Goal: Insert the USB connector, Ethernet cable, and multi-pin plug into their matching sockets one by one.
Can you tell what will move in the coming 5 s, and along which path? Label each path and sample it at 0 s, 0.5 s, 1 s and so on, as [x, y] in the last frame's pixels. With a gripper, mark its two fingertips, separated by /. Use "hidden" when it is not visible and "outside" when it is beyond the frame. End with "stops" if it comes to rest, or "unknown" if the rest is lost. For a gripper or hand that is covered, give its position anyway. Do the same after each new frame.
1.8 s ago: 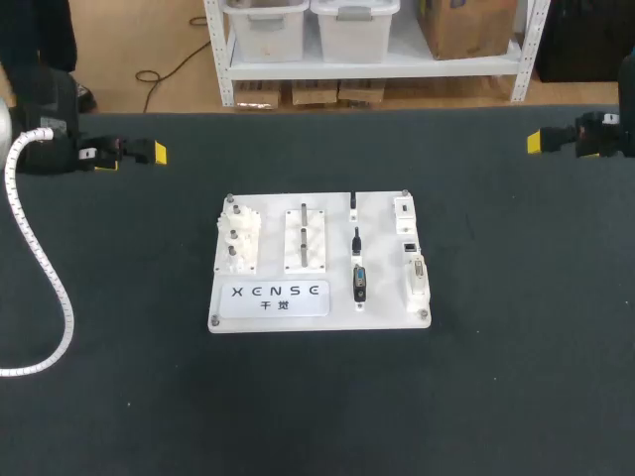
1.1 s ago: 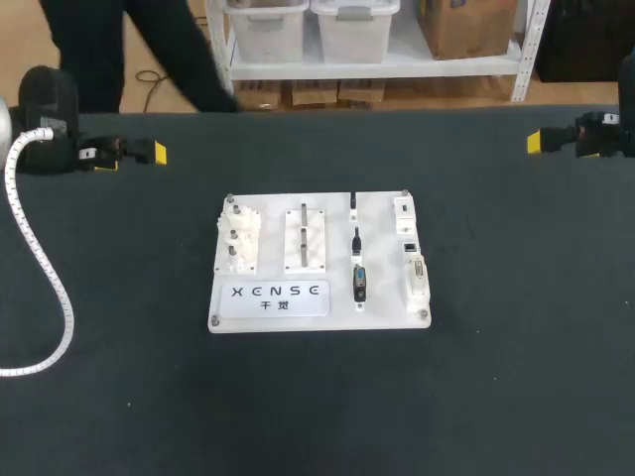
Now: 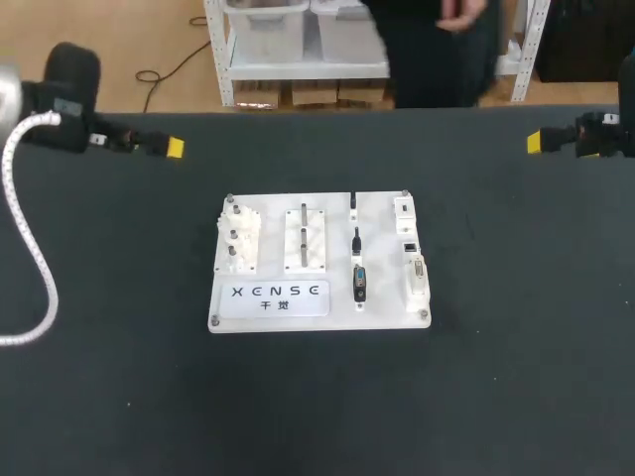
robot's left gripper: [137, 143]/[177, 151] [223, 154]/[247, 185] [229, 172]/[225, 220] [246, 176]/[216, 225] [238, 181]/[220, 227] [232, 189]/[223, 236] [235, 188]/[227, 235] [239, 186]/[235, 231] stops

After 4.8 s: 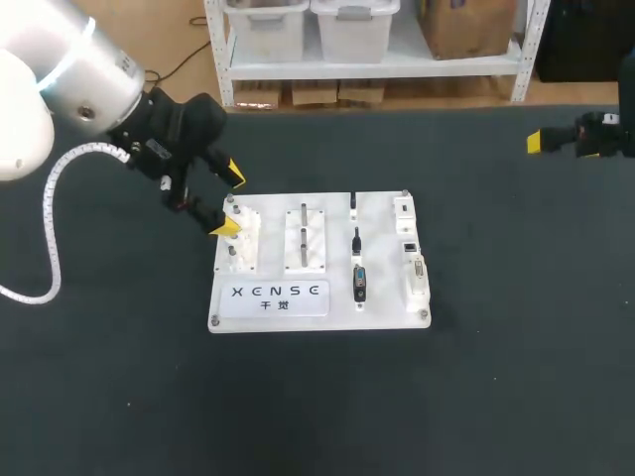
robot's left gripper: [239, 186]/[235, 231] [246, 173]/[247, 216] [247, 182]/[250, 224] [252, 177]/[254, 221] stops
robot's right gripper: [531, 147]/[576, 150] [531, 147]/[576, 150] [531, 147]/[576, 150] [531, 147]/[576, 150] [531, 147]/[576, 150] [531, 147]/[576, 150] [517, 148]/[562, 152] [416, 165]/[470, 177] [367, 194]/[426, 201] [344, 194]/[402, 194] [337, 191]/[394, 191]

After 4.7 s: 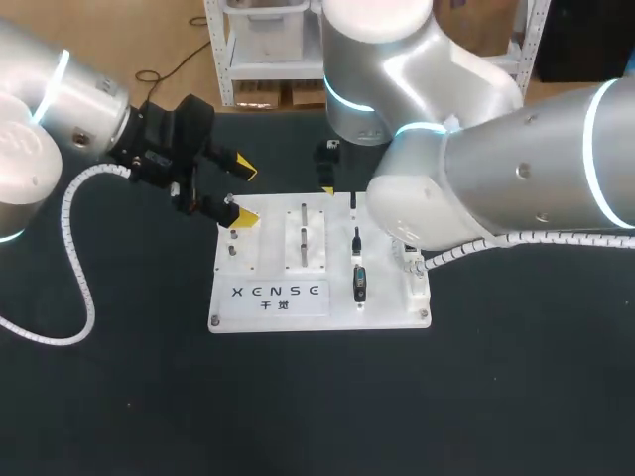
robot's right gripper: [337, 191]/[394, 191] [337, 191]/[394, 191] [337, 191]/[394, 191] [339, 196]/[396, 196] [330, 201]/[386, 199] [331, 201]/[387, 200] [333, 201]/[388, 199] [346, 207]/[383, 206] [347, 206]/[363, 205] [353, 203]/[358, 203] [356, 189]/[362, 189]

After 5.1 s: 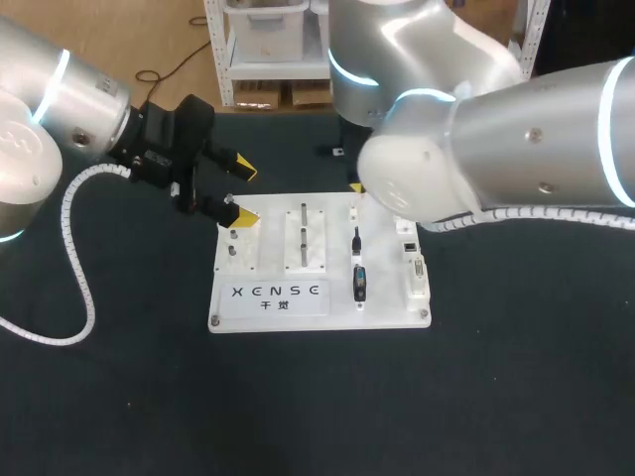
robot's right gripper: [362, 189]/[367, 188] [402, 196]/[407, 195] [412, 201]/[417, 201] [409, 204]/[415, 203] [406, 201]/[412, 201] [405, 205]/[411, 205] [408, 207]/[414, 206] [405, 199]/[412, 199] [359, 186]/[405, 187] [334, 232]/[392, 234] [337, 245]/[377, 245]

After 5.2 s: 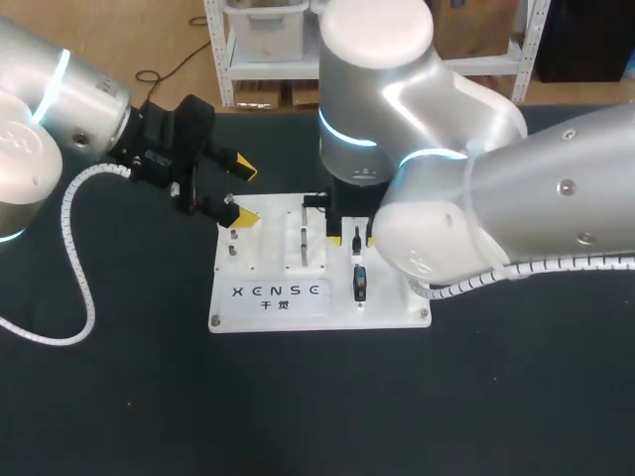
black Ethernet plug: [356, 242] [356, 236] [388, 233] [413, 231] [412, 233] [412, 231] [411, 232] [410, 234] [413, 239] [411, 238] hidden
robot's right gripper: [343, 242]/[369, 243] [355, 238]/[363, 238] [383, 225]/[392, 226] [413, 232]/[421, 233] [411, 234]/[419, 235] [411, 231]/[419, 232] [408, 231]/[417, 232] [409, 236]/[418, 237] [412, 240]/[421, 241] [409, 238]/[418, 238] [363, 216]/[414, 220]

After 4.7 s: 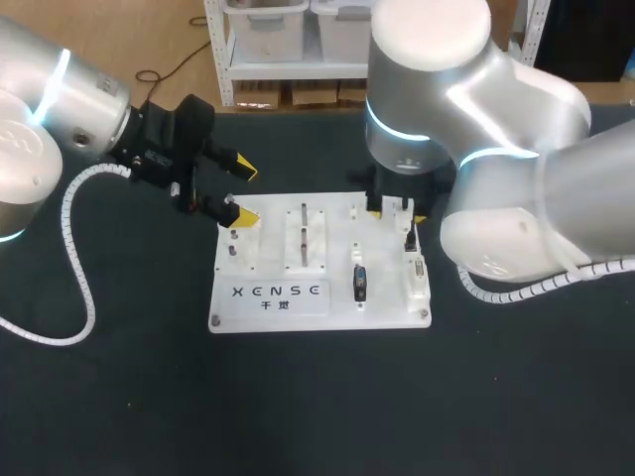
black and blue multi-pin plug: [359, 284] [359, 284] [359, 284] [359, 284] [365, 273] [371, 261] [382, 252] [403, 254] [419, 256] stops
robot's right gripper: [387, 217]/[414, 220] [343, 236]/[406, 239] [331, 267]/[395, 269] [343, 278]/[386, 280] [358, 279]/[369, 279] [356, 265]/[367, 265] [385, 245]/[397, 246] [412, 250]/[424, 250] [417, 251]/[429, 252] stops

